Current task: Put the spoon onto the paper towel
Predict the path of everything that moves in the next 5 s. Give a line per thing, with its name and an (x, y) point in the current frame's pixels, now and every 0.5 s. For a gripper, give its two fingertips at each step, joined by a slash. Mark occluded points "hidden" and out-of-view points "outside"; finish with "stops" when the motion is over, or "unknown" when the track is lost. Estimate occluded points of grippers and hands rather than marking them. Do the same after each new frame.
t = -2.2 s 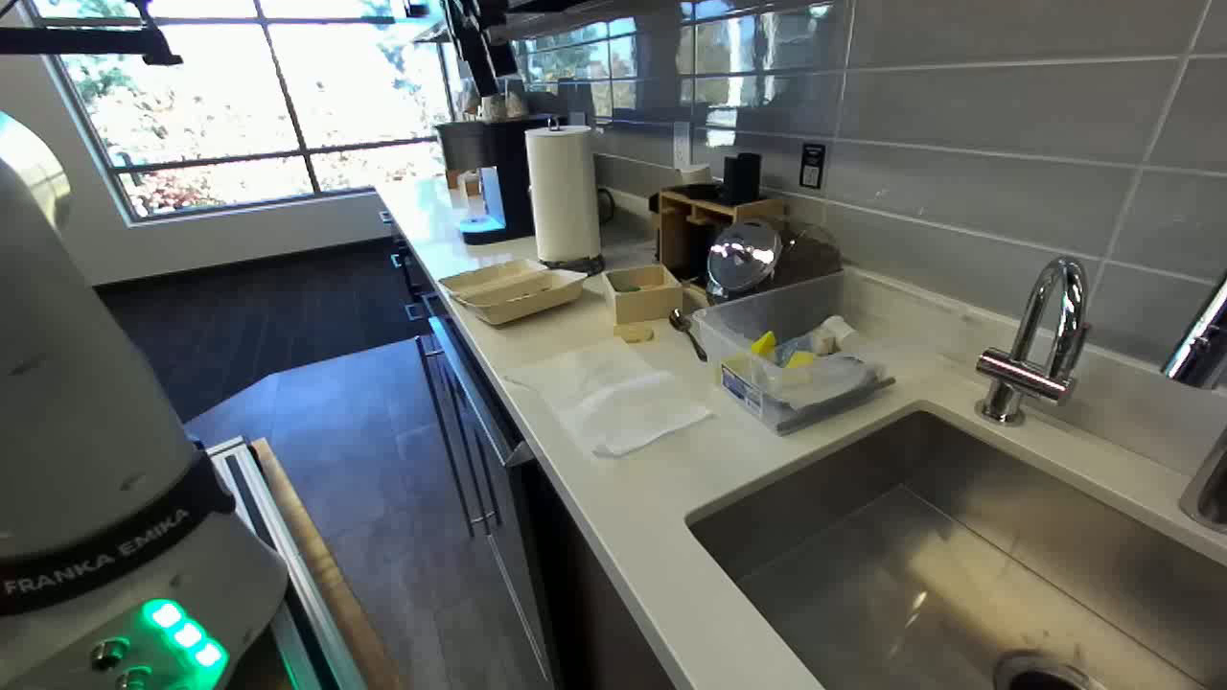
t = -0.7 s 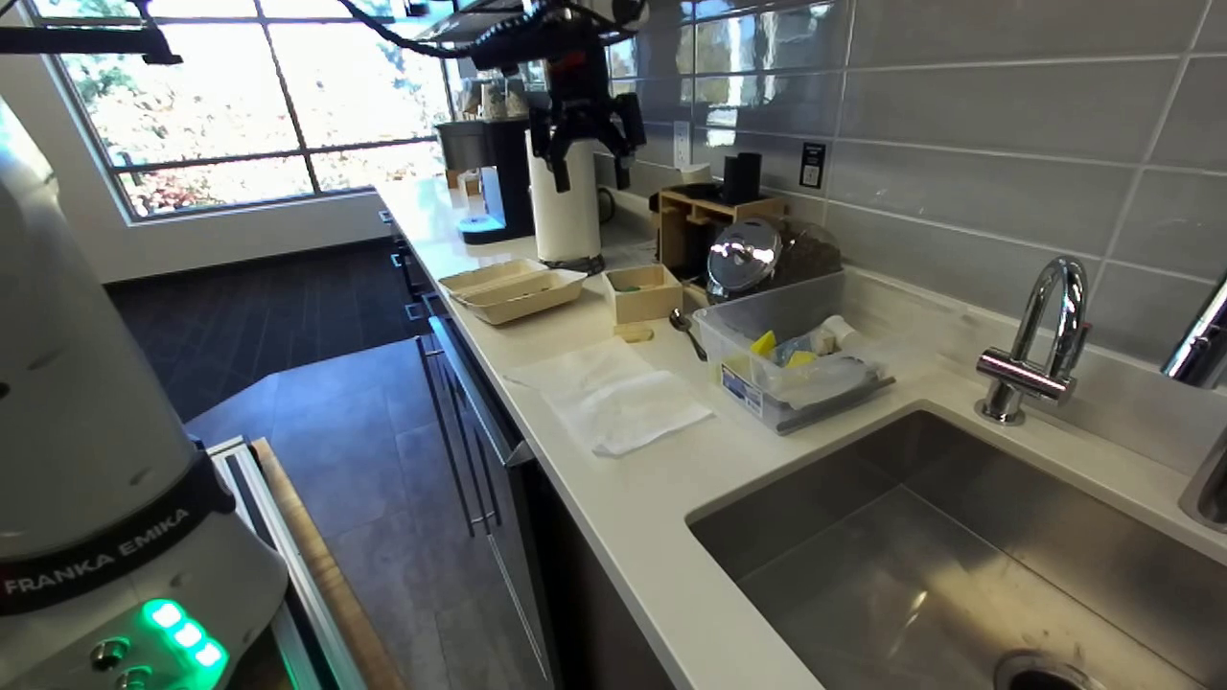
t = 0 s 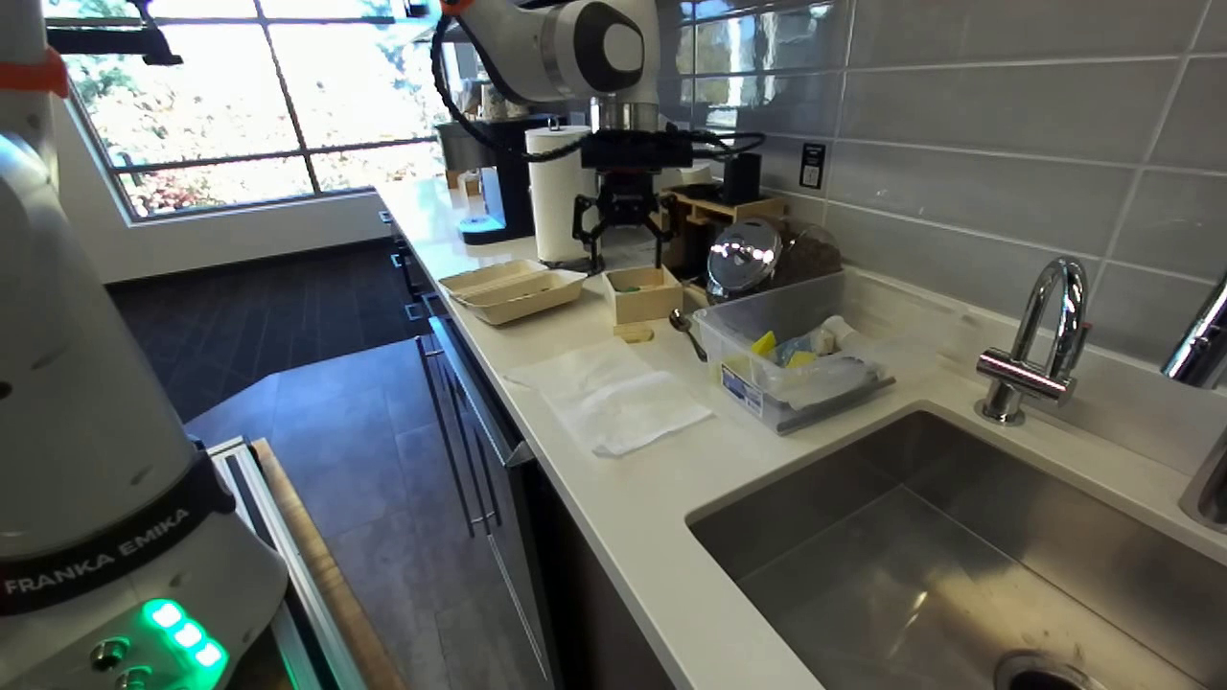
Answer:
gripper: (658, 268)/(599, 269) (661, 268)/(603, 270) (668, 277)/(612, 281) (684, 297)/(633, 306) (678, 316)/(630, 325) (688, 316)/(646, 327) (696, 320)/(661, 331) (693, 327)/(666, 336) (687, 335)/(673, 340) stops

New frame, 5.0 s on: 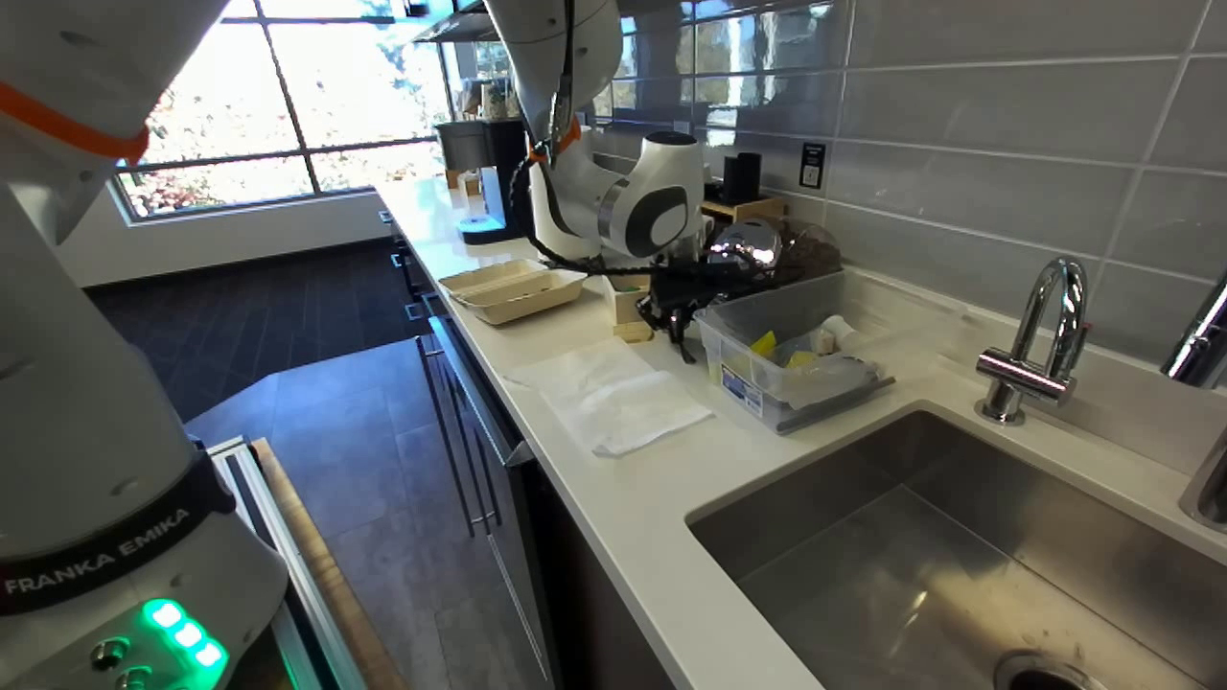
metal spoon: (677, 337) (666, 339) (667, 330) (654, 312) (625, 317) (612, 324) (611, 332) (609, 354) (609, 375) (611, 385) (610, 385)
gripper: (679, 339)/(672, 341) (669, 341)/(663, 342) (671, 330)/(666, 331) (663, 313)/(658, 313) (628, 319)/(623, 319) (612, 330)/(607, 330) (610, 335)/(605, 335) (600, 363)/(595, 364) (610, 378)/(606, 379) (613, 384)/(600, 387) (619, 342)/(578, 347)

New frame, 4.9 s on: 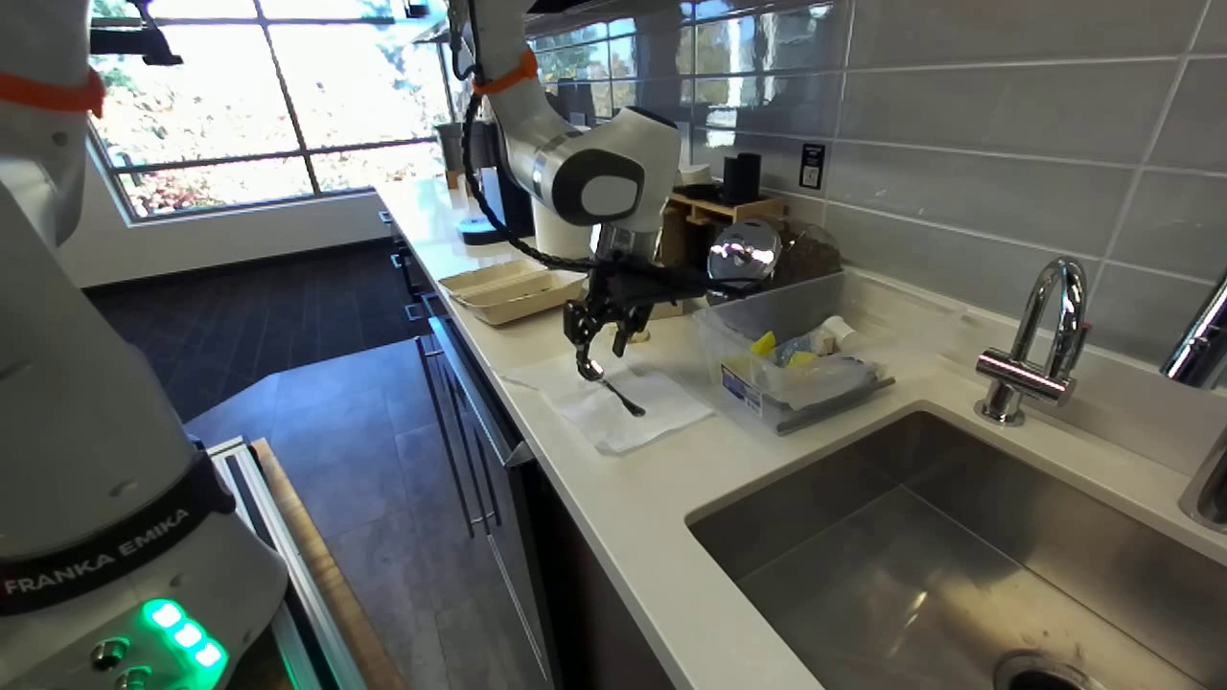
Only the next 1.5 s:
gripper: (616, 355)/(584, 361) (613, 312)/(556, 307) (602, 281)/(538, 274) (597, 239)/(531, 238)

